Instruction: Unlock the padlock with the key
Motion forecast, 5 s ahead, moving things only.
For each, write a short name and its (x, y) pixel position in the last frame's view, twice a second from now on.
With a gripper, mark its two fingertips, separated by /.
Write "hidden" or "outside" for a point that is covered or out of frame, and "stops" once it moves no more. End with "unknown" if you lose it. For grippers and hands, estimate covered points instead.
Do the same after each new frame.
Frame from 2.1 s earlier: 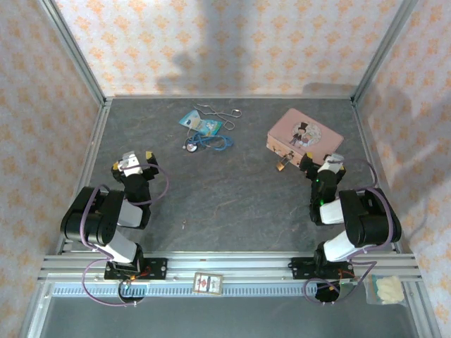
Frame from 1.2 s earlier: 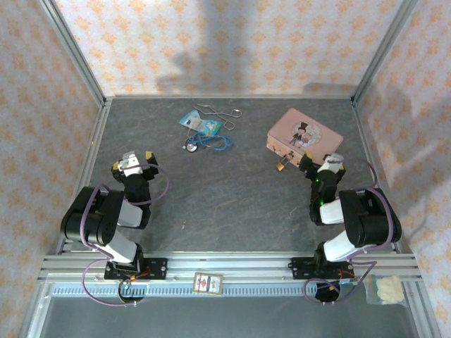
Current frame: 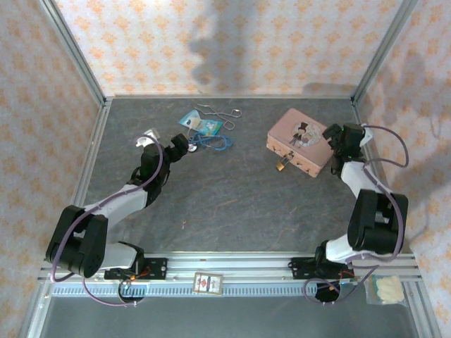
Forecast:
pink tin case: (304, 142) (293, 143) (281, 143) (271, 144) stops
brass padlock: (283, 163) (277, 166) (272, 169) (267, 172) stops
robot's left gripper: (161, 146)/(180, 135) (161, 149)/(179, 138) (165, 151)/(183, 141) (173, 179)/(192, 172) (180, 213)/(189, 211) (187, 217)/(187, 217) (195, 213)/(195, 213) (210, 201)/(213, 202) (180, 218)/(187, 218) (183, 220)/(184, 220) (215, 197)/(215, 197)
robot's right gripper: (334, 131)/(350, 149) (310, 142)/(324, 151) (287, 142)/(301, 146) (273, 129)/(297, 133) (258, 144)/(281, 149) (261, 143)/(284, 148) (264, 142)/(288, 147) (263, 148)/(286, 152) stops

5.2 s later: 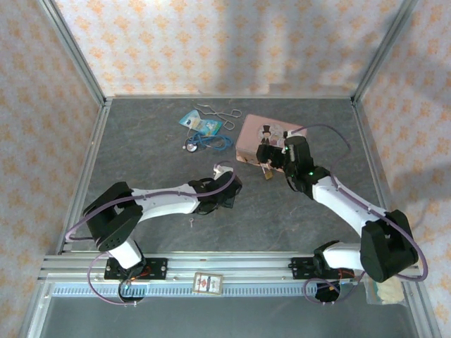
small silver key: (192, 222) (192, 222) hidden hidden hidden hidden hidden hidden hidden hidden (216, 172)
robot's left gripper: (225, 192)/(225, 192) (184, 171)/(194, 168) (147, 171)/(161, 162) (147, 175)/(161, 165) (150, 172)/(163, 163) (154, 169)/(166, 161) (152, 169)/(164, 160) (151, 170)/(163, 161) (157, 170)/(168, 163) (195, 173)/(201, 172) (209, 174)/(214, 173)
robot's right gripper: (262, 149)/(284, 153) (218, 195)/(231, 192) (186, 218)/(195, 213) (191, 216)/(195, 214) (197, 215)/(197, 215) (189, 214)/(197, 211) (190, 221)/(197, 218) (192, 218)/(197, 216) (204, 205)/(204, 205) (222, 175)/(222, 175) (219, 170)/(219, 170)

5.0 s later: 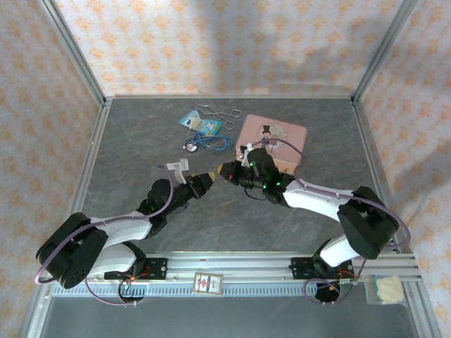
small silver key: (216, 172) hidden hidden (224, 162) (226, 170) (228, 175) (231, 172) (232, 167) (227, 163) stops
robot's left gripper: (209, 174)/(214, 173) (213, 173)/(217, 173) (218, 169)/(218, 169) (214, 164)/(214, 164) (225, 172)/(225, 172) (225, 176)/(225, 176) (215, 163)/(225, 166) (220, 165)/(225, 162) (223, 158)/(225, 157) (224, 157)/(224, 157) (227, 160)/(227, 160)
robot's right gripper: (219, 170)/(219, 170) (219, 170)/(219, 170) (221, 168)/(221, 168) (236, 150)/(244, 151) (231, 172)/(234, 170) (231, 173)/(231, 173) (232, 173)/(233, 173) (235, 163)/(235, 163) (229, 163)/(229, 163) (230, 159)/(234, 160) (228, 164)/(230, 164)

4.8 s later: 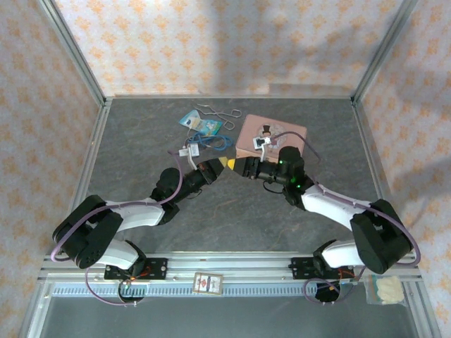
small silver key: (228, 163) (228, 164) (230, 163) (241, 164) (281, 170) (288, 174) (277, 180) (270, 183) (275, 181) stops
robot's left gripper: (227, 159)/(227, 159) (227, 160)/(227, 160) (227, 159)/(227, 159) (222, 160)/(229, 157) (255, 172)/(266, 170) (264, 170)/(272, 170) (265, 172)/(265, 172) (264, 174)/(264, 174) (267, 171)/(267, 171) stops
robot's right gripper: (229, 162)/(232, 162) (228, 165)/(230, 165) (229, 165)/(229, 165) (241, 160)/(241, 160) (292, 156)/(292, 156) (295, 157)/(295, 157) (280, 179)/(280, 179) (271, 186)/(271, 186) (278, 184)/(278, 184) stops

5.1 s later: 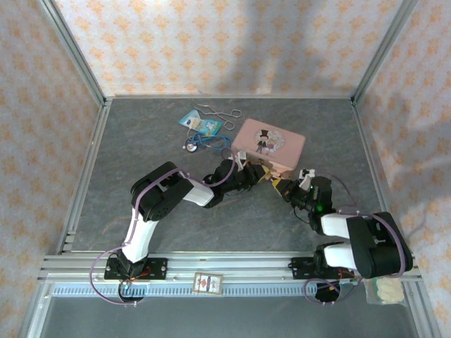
robot's right gripper: (274, 183)/(274, 183) (274, 182)/(274, 182) (272, 180)/(272, 180) (269, 180)/(269, 180) (269, 176)/(269, 176) (267, 173)/(267, 175) (278, 171)/(284, 177) (273, 176)/(279, 177) (269, 183)/(276, 182) (269, 181)/(274, 181) (269, 179)/(274, 178)

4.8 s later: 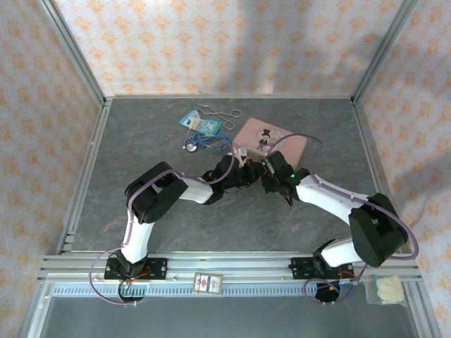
brass padlock: hidden hidden (261, 173) (264, 167) (266, 170) (269, 179) (269, 184) (266, 185) hidden hidden hidden
small silver key: hidden hidden (261, 178) (264, 173) (268, 176) (271, 185) (272, 191) (268, 192) hidden hidden hidden
robot's left gripper: (267, 168)/(267, 168) (267, 168)/(267, 168) (262, 173)/(262, 172) (262, 167)/(262, 167) (264, 163)/(264, 163) (268, 178)/(268, 178) (261, 182)/(268, 178) (236, 167)/(242, 162) (230, 169)/(236, 163) stops
robot's right gripper: (269, 180)/(274, 179) (271, 179)/(271, 179) (263, 186)/(263, 186) (263, 180)/(269, 180) (268, 174)/(275, 174) (280, 157)/(292, 159) (275, 162)/(286, 164) (255, 178)/(266, 178) (257, 184)/(266, 183) (261, 184)/(269, 183) (264, 181)/(274, 179)

